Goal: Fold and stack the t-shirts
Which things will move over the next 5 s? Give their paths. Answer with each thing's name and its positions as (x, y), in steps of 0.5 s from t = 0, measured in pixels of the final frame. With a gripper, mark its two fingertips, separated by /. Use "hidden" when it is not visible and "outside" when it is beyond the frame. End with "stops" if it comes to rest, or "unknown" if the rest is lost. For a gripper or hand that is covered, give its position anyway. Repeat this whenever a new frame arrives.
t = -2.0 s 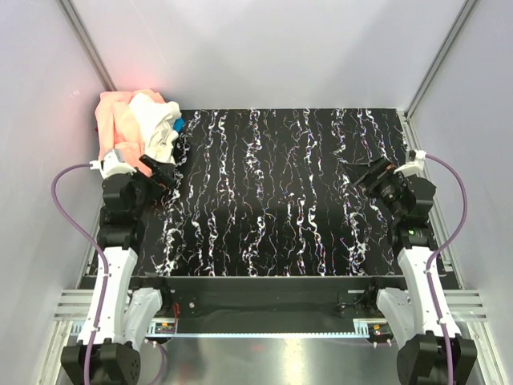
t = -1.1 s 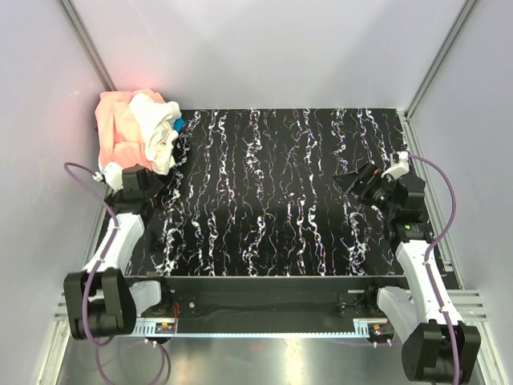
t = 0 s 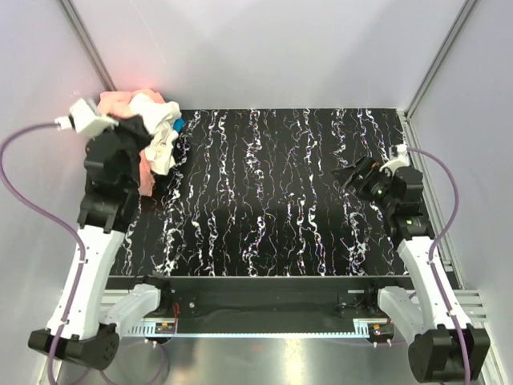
salmon pink t-shirt: (127, 138) (127, 140) (127, 140) (127, 138) (164, 121) (259, 148) (295, 169) (298, 172) stops
cream t-shirt: (158, 129) (158, 129) (158, 129) (158, 129) (162, 137) (181, 144) (185, 144) (185, 142) (186, 143) (188, 139) (144, 124)
robot's left gripper: (141, 115)/(141, 115) (138, 164)/(163, 148) (126, 171)/(143, 151) (129, 158)/(131, 156) (193, 95)/(193, 95) (300, 116)/(316, 112) (241, 187)/(267, 184) (182, 190)/(205, 180) (186, 176)/(202, 170) (169, 128)/(169, 128) (95, 81)/(95, 81)
robot's right gripper: (332, 172)/(350, 180) (341, 173)/(360, 181) (330, 180)/(347, 189) (329, 178)/(346, 187) (342, 158)/(363, 170) (377, 144)/(402, 162) (361, 180)/(384, 197) (348, 179)/(368, 196) (341, 178)/(361, 193) (339, 177)/(358, 191) (330, 178)/(348, 191)

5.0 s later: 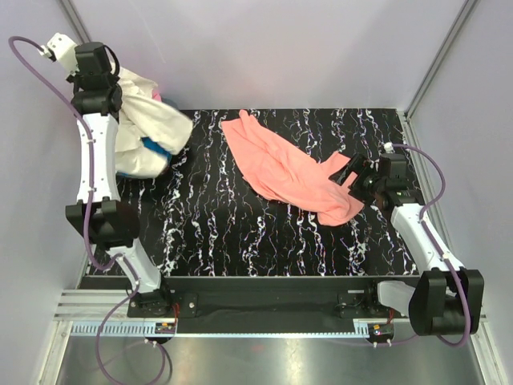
salmon pink t-shirt: (298, 172) (298, 172) (298, 172) (298, 172) (298, 172) (298, 172) (298, 172) (298, 175) (295, 184) (293, 191) (290, 198)
cream t-shirt: (145, 124) (132, 121) (131, 124) (131, 130) stops
robot's left gripper: (96, 81)/(96, 81) (85, 57)/(85, 56) (98, 71)/(126, 60) (86, 82)/(114, 65) (151, 106)/(179, 91) (215, 128)/(239, 123) (223, 148)/(244, 142) (235, 157)/(235, 157) (210, 208)/(233, 201) (198, 181)/(220, 173) (203, 180)/(213, 177)
robot's right gripper: (331, 178)/(349, 191) (327, 178)/(344, 191) (324, 180)/(341, 193) (326, 182)/(344, 195) (351, 164)/(373, 179) (375, 171)/(393, 189) (366, 171)/(378, 185) (365, 174)/(365, 174) (367, 187)/(367, 187) stops

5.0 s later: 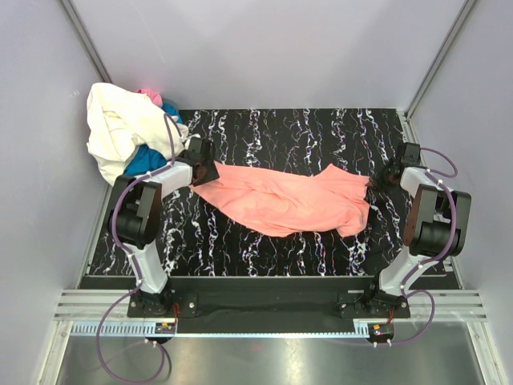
salmon pink t-shirt: (290, 199) (290, 199) (285, 197) (283, 208) stops
robot's left gripper: (203, 180)/(213, 177) (209, 180)/(209, 180) (194, 164)/(194, 164) (158, 195)/(168, 189) (171, 204)/(192, 192) (183, 225)/(203, 215) (195, 211)/(212, 204) (195, 190)/(213, 184) (205, 205)/(219, 201) (216, 206)/(219, 205) (206, 183)/(206, 183)
robot's right gripper: (368, 185)/(368, 185) (367, 186)/(367, 186) (367, 185)/(367, 185) (369, 185)/(369, 185) (368, 186)/(368, 186) (367, 185)/(367, 185) (366, 184)/(366, 184) (366, 183)/(366, 183) (365, 183)/(365, 183) (363, 184)/(363, 184) (357, 179)/(357, 179)

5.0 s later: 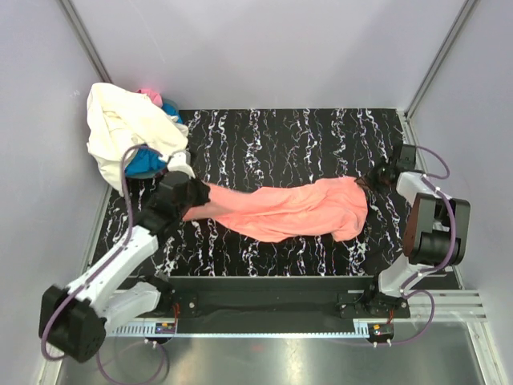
salmon pink t-shirt: (287, 209) (286, 198) (290, 195) (305, 165) (316, 154) (317, 152) (317, 152) (317, 153) (317, 153) (314, 154) (312, 160)
robot's left gripper: (208, 187)/(208, 187) (167, 165)/(167, 165) (92, 177)/(92, 177) (181, 97)/(184, 97) (171, 137)/(197, 130) (199, 177)/(221, 169) (212, 190)/(232, 184) (227, 186)/(228, 185) (223, 187)/(223, 187) (218, 189)/(218, 189) (213, 197)/(213, 197)
robot's right gripper: (357, 181)/(357, 181) (389, 131)/(389, 131) (469, 129)/(469, 129) (391, 63)/(391, 63) (352, 101)/(370, 115) (367, 152)/(387, 171) (364, 182)/(382, 202) (366, 193)/(382, 214) (364, 213)/(376, 233) (362, 216)/(362, 216) (371, 204)/(371, 204)

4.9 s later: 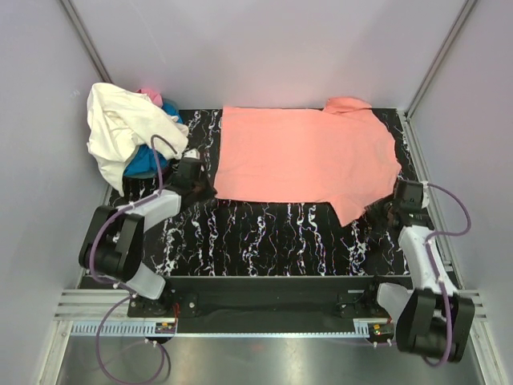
salmon pink t-shirt: (313, 157) (309, 172) (307, 178) (305, 169) (306, 168) (307, 168) (307, 168) (307, 168) (302, 172) (300, 177) (300, 177)
robot's left gripper: (215, 192)/(215, 192) (210, 214)/(210, 214) (208, 215)/(208, 215) (207, 190)/(207, 190) (211, 177)/(211, 177) (198, 169)/(221, 162) (195, 201)/(219, 193) (212, 197)/(217, 195) (205, 200)/(205, 200) (188, 215)/(210, 207) (183, 218)/(206, 210)
robot's right gripper: (367, 208)/(367, 208) (373, 214)/(373, 214) (369, 214)/(369, 214) (372, 185)/(372, 185) (370, 177)/(370, 177) (366, 162)/(379, 177) (368, 181)/(384, 200) (363, 201)/(375, 219) (371, 212)/(371, 213) (372, 198)/(384, 219) (355, 188)/(366, 206)

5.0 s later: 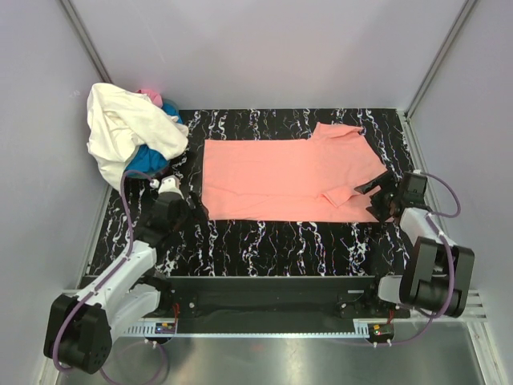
robot's right gripper: (356, 188)/(367, 207) (348, 177)/(357, 194) (340, 176)/(350, 192) (337, 154)/(347, 170) (333, 145)/(346, 160) (340, 161)/(356, 176) (335, 176)/(350, 190) (321, 171)/(337, 183) (310, 161)/(326, 173) (318, 154)/(338, 164) (324, 159)/(347, 170)

